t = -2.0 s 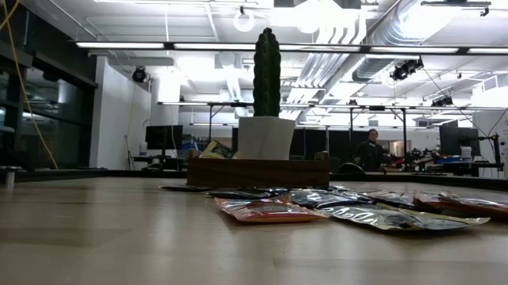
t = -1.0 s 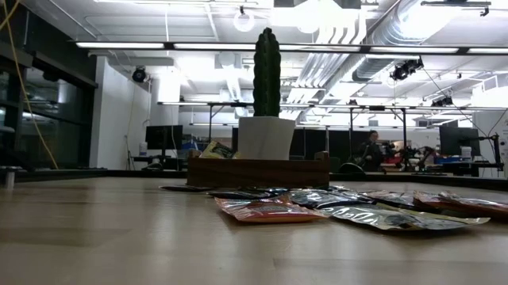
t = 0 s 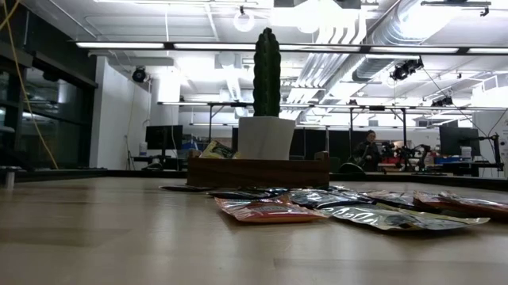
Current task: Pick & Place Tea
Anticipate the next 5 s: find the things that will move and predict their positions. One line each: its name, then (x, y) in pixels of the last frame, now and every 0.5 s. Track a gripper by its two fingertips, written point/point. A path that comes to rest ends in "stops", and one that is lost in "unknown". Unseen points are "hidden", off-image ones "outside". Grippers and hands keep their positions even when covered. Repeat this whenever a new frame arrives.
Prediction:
yellow-green tea packet: hidden hidden hidden hidden hidden hidden hidden hidden (261, 10) (248, 33) (224, 96)
robot's left gripper: outside outside outside outside outside outside outside outside outside outside (223, 67)/(223, 67)
robot's right gripper: outside outside outside outside outside outside outside outside outside outside outside/(391, 0)

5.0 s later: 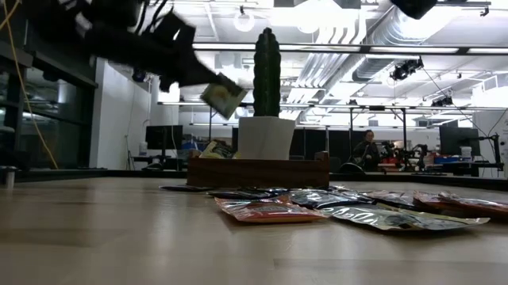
yellow-green tea packet: (224, 96) (216, 115) (220, 134) (223, 147) (218, 156) stops
robot's left gripper: (223, 67)/(223, 67) (216, 89)/(216, 89) (223, 108)/(223, 108) (223, 126)/(223, 126) (222, 128)/(223, 127) (219, 128)/(221, 124) (216, 133)/(218, 128) (221, 97)/(221, 91) (225, 57)/(223, 51) (229, 49)/(223, 40) (225, 32)/(218, 19)
robot's right gripper: outside/(391, 0) outside/(344, 3) outside/(338, 9) outside/(338, 9) outside/(338, 10) outside/(339, 10) outside/(338, 12) (347, 6)/(347, 25) (375, 53)/(373, 66) (397, 57)/(389, 73) (433, 62)/(412, 92)

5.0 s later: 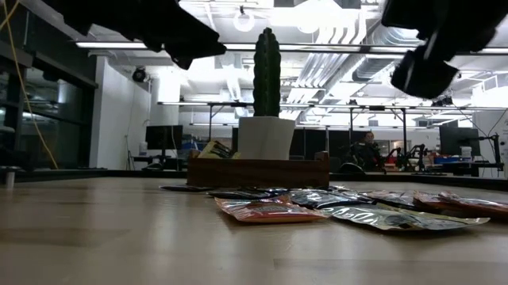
robot's left gripper: (225, 32)/(218, 19) (254, 22)/(252, 1) (326, 46)/(331, 22) (362, 63)/(368, 46) (347, 118)/(348, 117) (383, 131)/(383, 131) (369, 143)/(369, 143) (370, 143)/(370, 143) (362, 150)/(362, 150) (357, 154)/(357, 154) (370, 184)/(370, 184)
robot's right gripper: (433, 62)/(412, 92) (480, 60)/(440, 92) outside outside outside outside outside outside outside outside/(450, 84) outside/(458, 106)

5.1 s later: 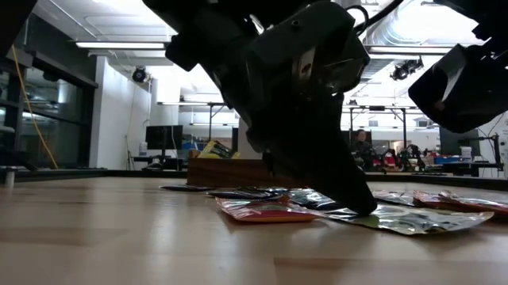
yellow tea packet: (405, 218) (414, 220) (421, 222) (423, 222) (426, 223) (426, 223) (428, 222) (433, 221) (446, 215) (437, 181) (401, 141)
robot's left gripper: (366, 187)/(366, 187) (351, 230)/(351, 230) (356, 237)/(356, 237) (358, 236)/(358, 236) (366, 233)/(366, 233) (366, 233)/(366, 233) (367, 233)/(367, 233) (368, 233)/(368, 233) (359, 180)/(359, 180) (316, 115)/(316, 115) (262, 134)/(262, 134)
robot's right gripper: outside/(458, 104) outside/(464, 176) outside/(467, 188) outside/(469, 209) outside/(440, 229) (474, 264)/(412, 224) (482, 269)/(438, 245) (501, 261)/(500, 260) outside outside (401, 100)/(401, 100)

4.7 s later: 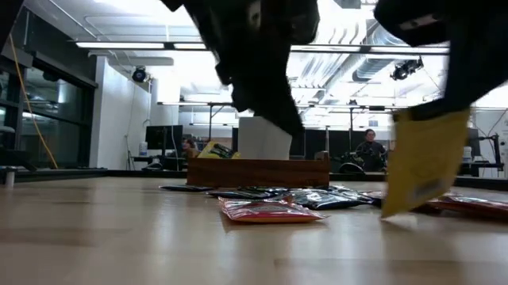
yellow tea packet: (425, 160) (384, 129) (349, 98) (313, 44) hidden hidden hidden hidden hidden hidden hidden
robot's left gripper: (298, 115)/(298, 115) (251, 141)/(251, 141) (263, 97)/(263, 97) (263, 26)/(263, 26) outside outside outside outside outside outside outside
robot's right gripper: (449, 109)/(449, 109) (371, 79)/(371, 79) (362, 73)/(362, 73) (327, 22)/(327, 22) outside outside outside outside outside outside outside

